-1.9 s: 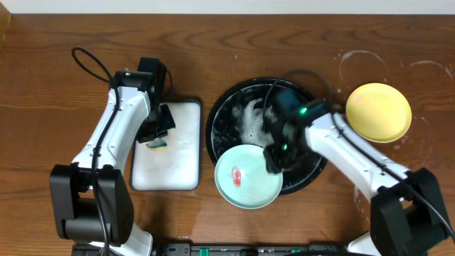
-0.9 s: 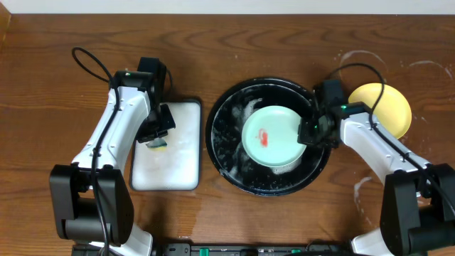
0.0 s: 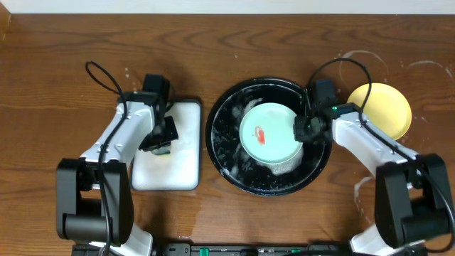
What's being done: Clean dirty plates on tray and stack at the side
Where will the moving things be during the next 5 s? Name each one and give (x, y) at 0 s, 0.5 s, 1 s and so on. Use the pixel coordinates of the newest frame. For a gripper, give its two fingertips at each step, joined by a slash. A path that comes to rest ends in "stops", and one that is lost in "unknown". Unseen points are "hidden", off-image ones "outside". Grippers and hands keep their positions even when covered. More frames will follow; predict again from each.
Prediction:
green and yellow sponge: (161, 143) (165, 146) (167, 147) (169, 145) (183, 128) (230, 118) (262, 129) (261, 128) (268, 134) (257, 136) (261, 130)
robot's left gripper: (159, 145)/(162, 145) (163, 147)/(165, 147) (163, 134)/(166, 133) (169, 149)/(171, 148) (169, 122)/(171, 121) (242, 114)/(244, 113) (272, 138)/(274, 137) (241, 131)/(243, 131) (277, 136)/(280, 136) (247, 142)/(249, 142) (255, 127)/(258, 127)

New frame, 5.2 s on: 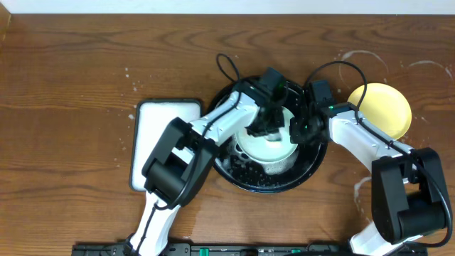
green and yellow sponge: (272, 128) (261, 122) (256, 117) (272, 123) (260, 142) (251, 135) (274, 126) (254, 129) (257, 132) (252, 136) (238, 134)
robot's left gripper: (274, 132)/(277, 131) (261, 141)/(264, 140) (250, 115)/(253, 115) (278, 125)/(281, 124) (260, 147)/(263, 146) (246, 129)/(249, 128) (273, 122)/(276, 121) (254, 132)/(256, 132) (251, 135)/(254, 135) (271, 139)/(273, 139) (242, 135)/(245, 135)

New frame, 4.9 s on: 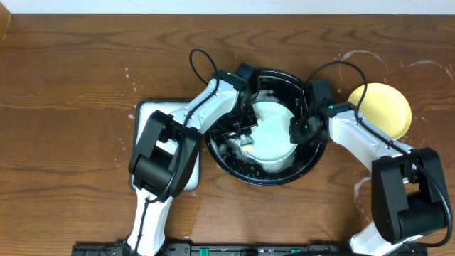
pale green plate: (267, 131) (267, 131) (268, 129) (272, 124) (266, 136) (263, 140) (275, 124) (279, 117) stops
green and yellow sponge: (246, 137) (207, 125) (172, 120) (158, 142) (162, 154) stops
robot's left gripper: (242, 138)/(245, 137) (233, 112)/(236, 111) (160, 113)/(163, 111) (154, 142)/(157, 141) (147, 144)/(164, 138) (142, 146)/(169, 137) stops
robot's right gripper: (298, 136)/(298, 136) (298, 136)/(298, 136) (300, 134)/(300, 134) (302, 114)/(302, 114) (295, 126)/(295, 126) (291, 135)/(291, 135) (307, 118)/(307, 118) (314, 101)/(314, 101) (291, 104)/(291, 104) (287, 106)/(287, 106) (285, 104)/(285, 104)

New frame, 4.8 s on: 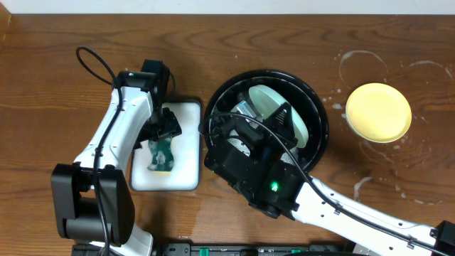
pale green plate: (278, 117) (274, 115) (275, 113) (276, 113) (275, 113) (276, 113) (278, 111) (284, 107) (333, 98) (370, 108) (379, 112)
robot's right gripper: (287, 106)/(287, 106) (283, 104)/(283, 104) (285, 101)/(285, 101) (288, 99)/(288, 99) (288, 99)/(288, 99) (288, 99)/(288, 99) (292, 98)/(292, 98) (308, 105)/(308, 105) (377, 107)/(377, 107) (408, 119)/(413, 125) (373, 97)/(385, 103)

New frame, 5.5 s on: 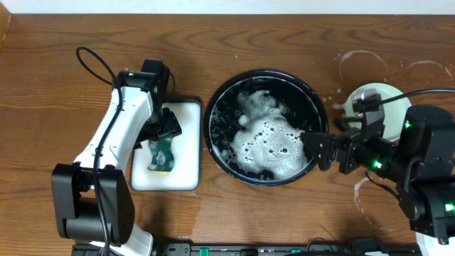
robot's left gripper: (142, 146)/(169, 137) (142, 146)/(169, 137) (142, 146)/(169, 137) (142, 146)/(169, 137) (142, 146)/(169, 137) (141, 146)/(169, 137) (140, 146)/(168, 137) (126, 120)/(155, 107) (109, 146)/(134, 133) (114, 152)/(138, 140) (116, 153)/(139, 141)
robot's right gripper: (303, 135)/(333, 123) (314, 119)/(354, 102) (309, 160)/(345, 142) stops

